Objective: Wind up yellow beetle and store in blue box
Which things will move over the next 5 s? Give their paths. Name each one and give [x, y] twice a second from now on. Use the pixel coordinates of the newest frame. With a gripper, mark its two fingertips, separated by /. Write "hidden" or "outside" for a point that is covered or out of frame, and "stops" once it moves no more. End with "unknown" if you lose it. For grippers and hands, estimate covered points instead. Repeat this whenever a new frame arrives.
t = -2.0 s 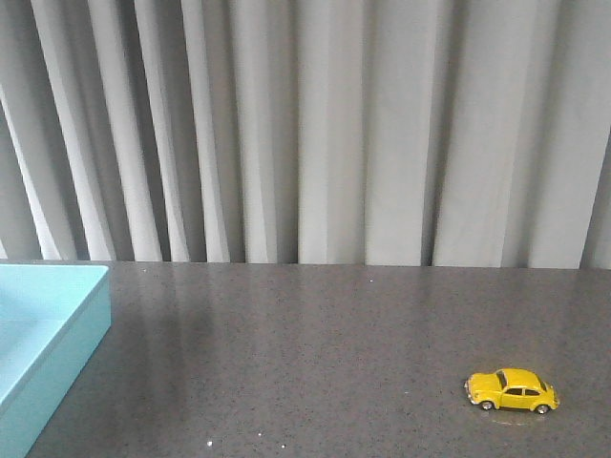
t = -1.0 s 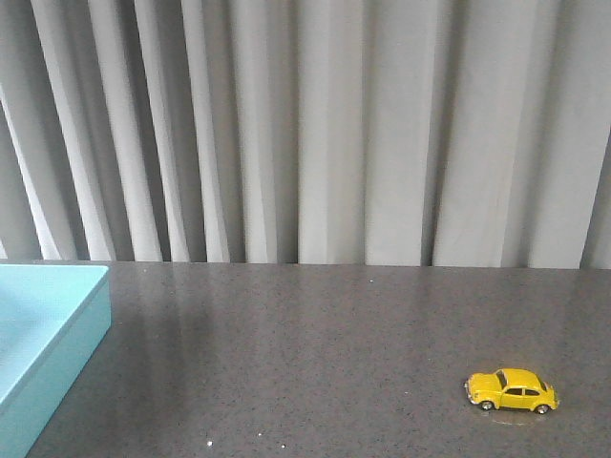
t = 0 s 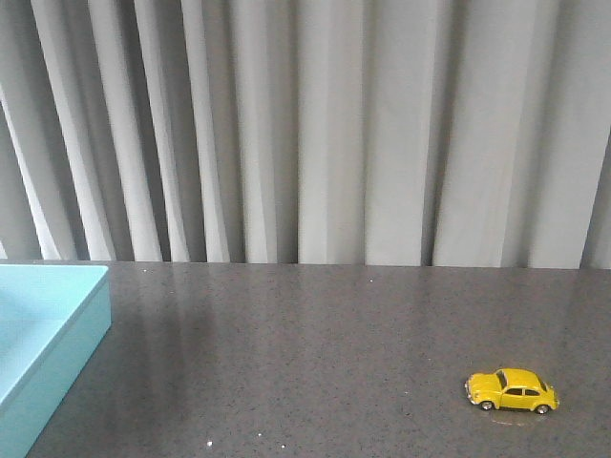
yellow toy beetle car: [513, 390] [513, 390] [513, 390] [513, 390] [513, 390] [513, 390] [513, 390] [524, 391] [543, 392] [577, 391] [609, 391]
robot's right gripper: outside outside outside outside outside [543, 366]/[598, 366] [505, 365]/[552, 369] [494, 377]/[539, 382] [496, 381]/[541, 386] [587, 381]/outside outside

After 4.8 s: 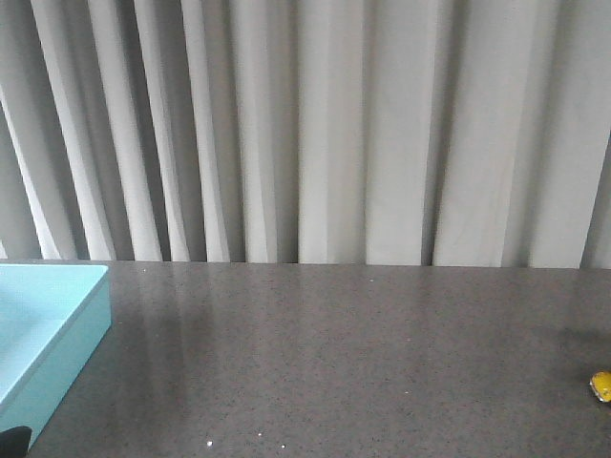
yellow toy beetle car: [609, 390] [609, 391] [609, 393] [550, 386] [268, 368] [140, 357] stops
robot's left gripper: outside outside outside outside outside outside outside outside/[30, 387] [90, 305]/[117, 346] [133, 317]/[146, 351] [135, 336]/[144, 367]
robot's right gripper: outside outside outside outside [550, 346]/[600, 335] outside outside stops

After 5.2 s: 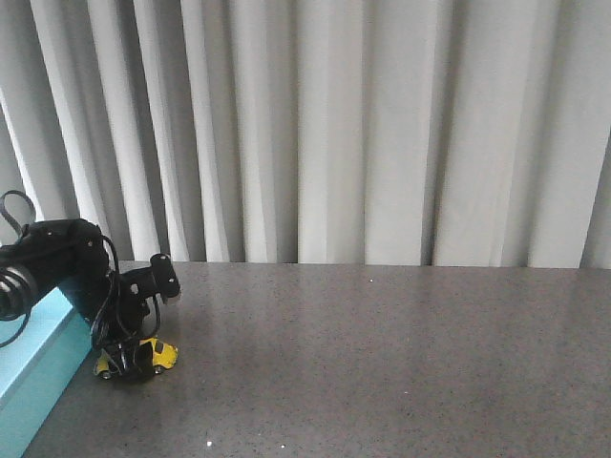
yellow toy beetle car: [137, 357] [139, 359] [155, 341] [128, 282] [1, 277] [0, 321] [0, 352] [0, 360] [2, 365] stops
robot's left gripper: [138, 343]/[147, 372] [138, 352]/[145, 375] [150, 335]/[157, 353] [121, 274]/[136, 288] outside/[9, 280] outside outside outside outside/[0, 360] outside/[2, 337] outside

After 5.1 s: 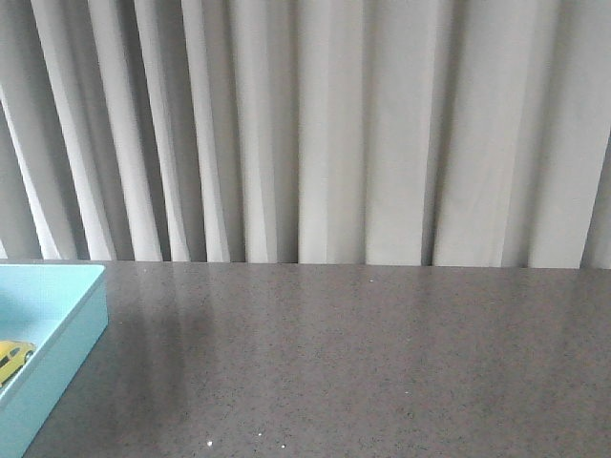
robot's left gripper: outside outside [8, 340]/[53, 360] outside outside outside outside outside outside stops

